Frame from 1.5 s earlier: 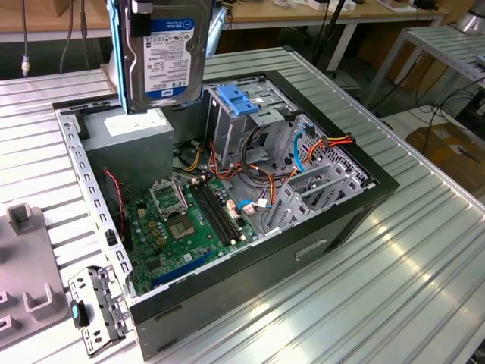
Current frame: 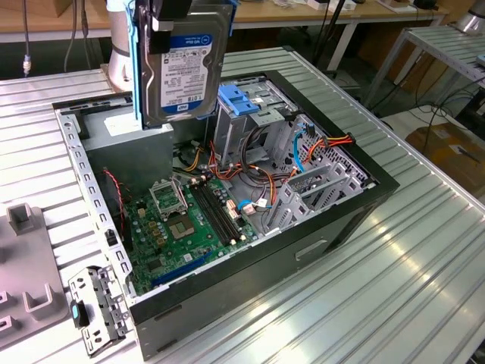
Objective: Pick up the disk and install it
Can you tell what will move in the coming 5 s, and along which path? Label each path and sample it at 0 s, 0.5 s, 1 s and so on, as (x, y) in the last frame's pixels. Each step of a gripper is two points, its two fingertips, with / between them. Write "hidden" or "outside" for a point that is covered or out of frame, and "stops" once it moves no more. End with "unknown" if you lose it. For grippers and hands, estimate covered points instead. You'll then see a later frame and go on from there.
hard disk in blue caddy: (182, 62) (183, 63) (185, 65) (187, 66) (189, 68) (190, 70) (190, 71) (190, 71) (193, 73) (197, 77) (201, 81)
gripper: (150, 40)/(160, 54) (151, 41)/(161, 55) (152, 43)/(162, 56) (153, 44)/(163, 57) (154, 45)/(165, 59) (156, 47)/(166, 61) (156, 48)/(167, 62) (157, 48)/(167, 62) (157, 49)/(167, 63) (160, 53)/(171, 68) (167, 62)/(178, 77)

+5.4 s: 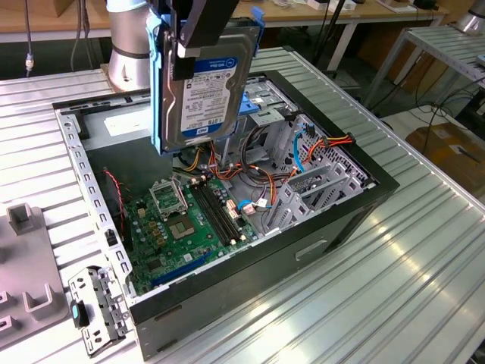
hard disk in blue caddy: (204, 84) (220, 82) (227, 81) (229, 81) (230, 82) (232, 84) (233, 85) (238, 85) (244, 87) (252, 90) (264, 95)
gripper: (172, 63)/(184, 78) (191, 60)/(203, 75) (199, 59)/(211, 74) (199, 59)/(212, 73) (199, 59)/(212, 73) (201, 61)/(214, 75) (203, 63)/(216, 78) (209, 62)/(222, 77) (216, 62)/(229, 76) (225, 72)/(239, 87) (239, 85)/(253, 101)

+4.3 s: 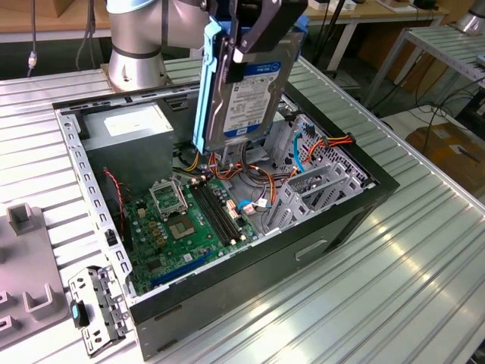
hard disk in blue caddy: (248, 89) (260, 93) (271, 97) (283, 101) (295, 105) (299, 106) (304, 106) (305, 106) (306, 109) (310, 116) (318, 119)
gripper: (220, 66)/(234, 81) (233, 81)/(247, 97) (254, 85)/(269, 101) (268, 85)/(282, 100) (278, 86)/(292, 101) (285, 87)/(300, 101) (286, 88)/(300, 102) (286, 88)/(300, 102) (286, 88)/(300, 102) (292, 98)/(307, 112) (307, 102)/(321, 116)

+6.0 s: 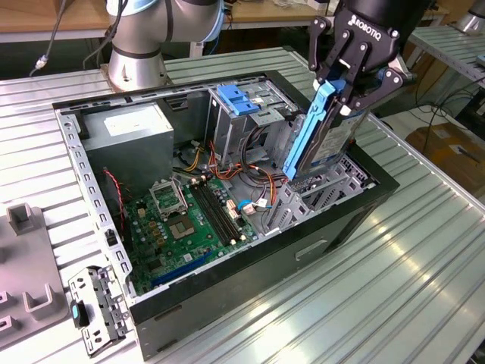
hard disk in blue caddy: (327, 127) (329, 129) (331, 131) (331, 132) (331, 134) (331, 134) (331, 134) (331, 136) stops
gripper: (319, 111)/(333, 125) (322, 113)/(336, 126) (323, 114)/(337, 127) (324, 116)/(339, 129) (324, 118)/(338, 131) (325, 118)/(339, 131) (325, 118)/(339, 131) (325, 118)/(339, 131) (327, 119)/(341, 132) (326, 120)/(340, 134) (325, 122)/(338, 135)

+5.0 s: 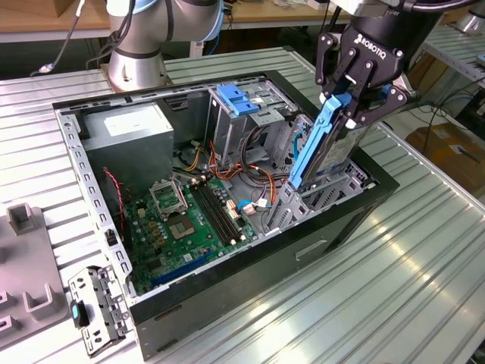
hard disk in blue caddy: (330, 139) (329, 142) (328, 144) (319, 164) (305, 196) stops
gripper: (325, 122)/(338, 135) (323, 125)/(337, 138) (322, 128)/(335, 141) (320, 126)/(337, 143) (316, 130)/(336, 150) (315, 138)/(330, 154) (318, 150)/(321, 153) (317, 157)/(317, 157) stops

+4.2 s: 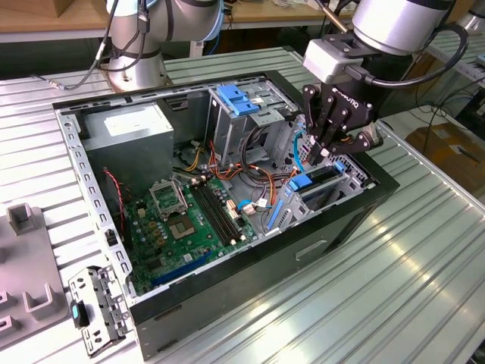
gripper: (315, 160)/(316, 160) (315, 160)/(316, 160) (315, 160)/(316, 160) (316, 159)/(317, 160) (319, 158)/(319, 159) (324, 156)/(324, 157) (325, 156)/(325, 156) (326, 153)/(327, 154) (329, 149)/(329, 150) (330, 149)/(330, 149) (335, 146)/(335, 146)

